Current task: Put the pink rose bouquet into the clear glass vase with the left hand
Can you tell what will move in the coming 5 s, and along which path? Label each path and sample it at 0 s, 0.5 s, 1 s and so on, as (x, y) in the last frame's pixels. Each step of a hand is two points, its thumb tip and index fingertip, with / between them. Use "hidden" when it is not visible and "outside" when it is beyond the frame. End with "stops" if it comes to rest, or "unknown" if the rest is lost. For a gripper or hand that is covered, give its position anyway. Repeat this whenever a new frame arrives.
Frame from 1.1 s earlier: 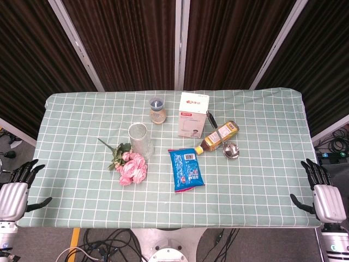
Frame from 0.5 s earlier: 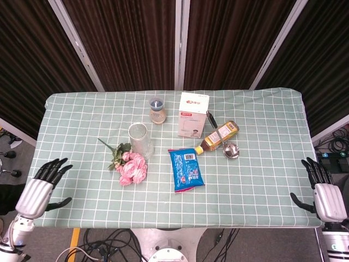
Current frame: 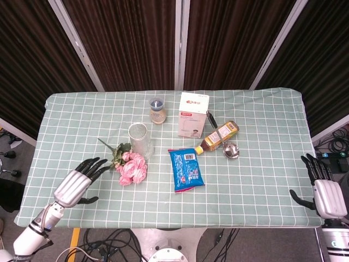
pink rose bouquet: (127, 163) (127, 163) (127, 163) (127, 163) (127, 163) (126, 163) (125, 164) (117, 166) (104, 163) (78, 146) (39, 114)
left robot hand: (98, 198)/(110, 167) (108, 195)/(123, 166) (112, 190)/(130, 162) (117, 186)/(135, 159) (123, 186)/(142, 159) (125, 186)/(143, 161) (123, 188)/(143, 163) (124, 185)/(137, 166) (119, 179)/(127, 165) (99, 160)/(105, 144) (70, 128)/(71, 106)
right robot hand: (290, 191)/(302, 156) (287, 189)/(297, 155) (284, 189)/(293, 155) (281, 189)/(290, 155) (281, 189)/(289, 155) (281, 189)/(289, 156) (281, 189)/(288, 156) (281, 189)/(289, 156) (283, 190)/(291, 156) stops

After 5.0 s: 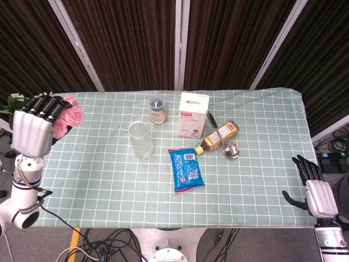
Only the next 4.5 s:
pink rose bouquet: (39, 114) (28, 89) (50, 80) (75, 93) (102, 107) (120, 118) (129, 122) (123, 125) stops
left robot hand: (70, 128)/(71, 106) (34, 89)/(11, 71) (37, 68)/(8, 61) (64, 79)/(42, 72) (100, 96)/(83, 86) (123, 114)/(112, 97) (133, 126)/(123, 103) (110, 127)/(96, 100) (67, 127)/(43, 105) (58, 166)/(45, 137)

